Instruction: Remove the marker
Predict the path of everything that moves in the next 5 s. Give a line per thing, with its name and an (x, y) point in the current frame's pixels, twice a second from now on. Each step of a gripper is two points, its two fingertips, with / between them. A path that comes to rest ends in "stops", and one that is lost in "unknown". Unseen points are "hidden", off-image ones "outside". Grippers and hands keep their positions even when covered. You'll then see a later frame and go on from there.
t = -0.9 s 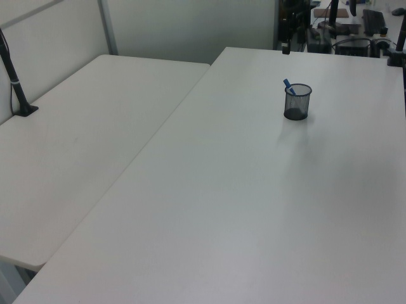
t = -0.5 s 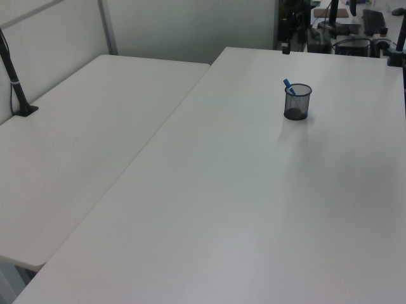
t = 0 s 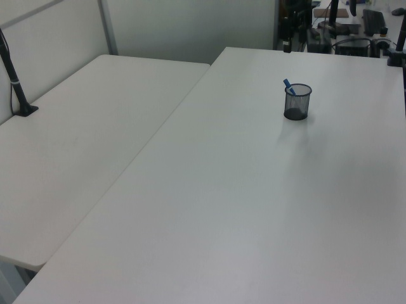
gripper: (302, 43)/(288, 52) (304, 42)/(291, 50) (307, 40)/(294, 47) (315, 35)/(302, 42) (309, 47)/(297, 55) (298, 64)/(288, 72) (296, 70)/(287, 78) (294, 79)/(286, 86) (290, 81)/(285, 86) stops

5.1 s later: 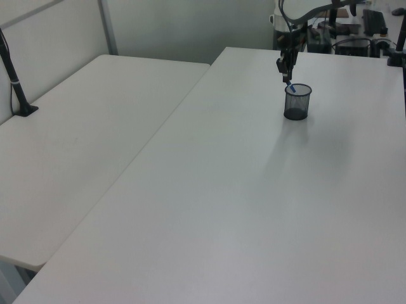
blue and white marker: (296, 94) (302, 79) (304, 73) (306, 70) (306, 92) (304, 120) (301, 139) (299, 149) stops
gripper: (288, 81)/(287, 83) (296, 65)/(294, 66) (294, 57)/(293, 59) (298, 48)/(296, 49) (296, 74)/(295, 75) (290, 109)/(289, 111) (287, 128)/(287, 131) (288, 126)/(285, 135) (288, 90)/(279, 102) (300, 53)/(289, 62) (308, 43)/(296, 50)

